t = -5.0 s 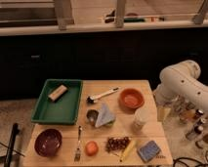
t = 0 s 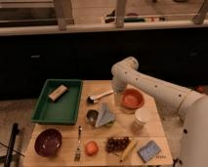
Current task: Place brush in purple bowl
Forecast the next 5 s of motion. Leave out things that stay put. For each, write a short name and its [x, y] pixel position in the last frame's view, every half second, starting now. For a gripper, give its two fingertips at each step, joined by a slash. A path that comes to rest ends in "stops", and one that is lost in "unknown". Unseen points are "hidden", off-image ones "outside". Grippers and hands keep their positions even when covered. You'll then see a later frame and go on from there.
robot's right gripper: [116, 105]/[112, 87] [114, 105]/[110, 87] [113, 105]/[110, 88] [113, 105]/[111, 88] [113, 105]/[110, 88] [112, 104]/[106, 88] [111, 104]/[105, 89] [108, 100]/[105, 93] [106, 96]/[106, 95] [107, 99]/[105, 93] [109, 103]/[102, 89]

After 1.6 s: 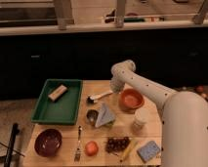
robot's right gripper: [113, 105]/[111, 88] [113, 105]/[110, 89] [111, 104]/[106, 88] [111, 104]/[105, 90] [108, 99]/[106, 94] [106, 96]/[106, 95] [108, 99]/[104, 92] [110, 103]/[102, 88] [109, 104]/[102, 89] [108, 102]/[104, 94] [107, 98]/[106, 97]

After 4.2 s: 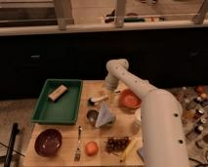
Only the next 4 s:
white dish brush with black bristles: [103, 98] [103, 97] [103, 96] [103, 96] [103, 95] [103, 94] [102, 94] stops
robot's right gripper: [109, 104]/[102, 90] [107, 101]/[105, 95] [107, 97]/[106, 96] [108, 93]/[107, 92] [107, 91]/[107, 90] [106, 90]/[105, 89] [105, 91]/[104, 90] [105, 92]/[104, 91] [105, 93]/[104, 92]

